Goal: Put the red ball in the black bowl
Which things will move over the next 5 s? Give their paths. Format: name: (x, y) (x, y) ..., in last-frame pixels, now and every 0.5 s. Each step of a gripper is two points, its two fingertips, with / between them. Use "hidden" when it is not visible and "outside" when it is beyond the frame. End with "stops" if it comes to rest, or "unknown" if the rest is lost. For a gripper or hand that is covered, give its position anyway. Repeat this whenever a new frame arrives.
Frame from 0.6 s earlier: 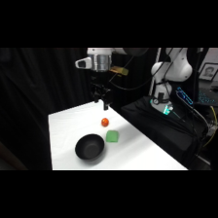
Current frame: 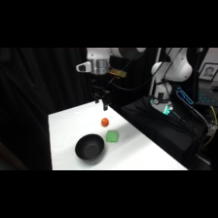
red ball: (105, 122) (105, 122) (105, 122) (105, 122) (105, 122) (105, 122) (105, 122) (105, 122) (105, 122) (105, 120) (105, 114)
gripper: (97, 102)/(105, 109) (98, 102)/(103, 109) (99, 103)/(103, 109) (102, 108)/(104, 114) (103, 112)/(105, 118) (105, 115)/(106, 122) (106, 117)/(107, 124) (105, 118)/(106, 125) (105, 122)/(105, 124) (105, 121)/(106, 122) (105, 114)/(105, 115)

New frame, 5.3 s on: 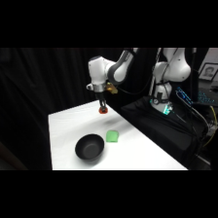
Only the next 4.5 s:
red ball: (103, 110) (98, 109) (93, 113) (87, 120) (88, 129) (90, 138) (90, 146) (91, 148) stops
gripper: (103, 111)/(104, 111) (98, 110)/(99, 111) (93, 113)/(94, 114) (87, 120)/(88, 121) (85, 130)/(85, 131) (89, 139)/(89, 140) (91, 141)/(93, 146) (88, 136)/(92, 147) (85, 127)/(89, 138) (84, 113)/(88, 123)

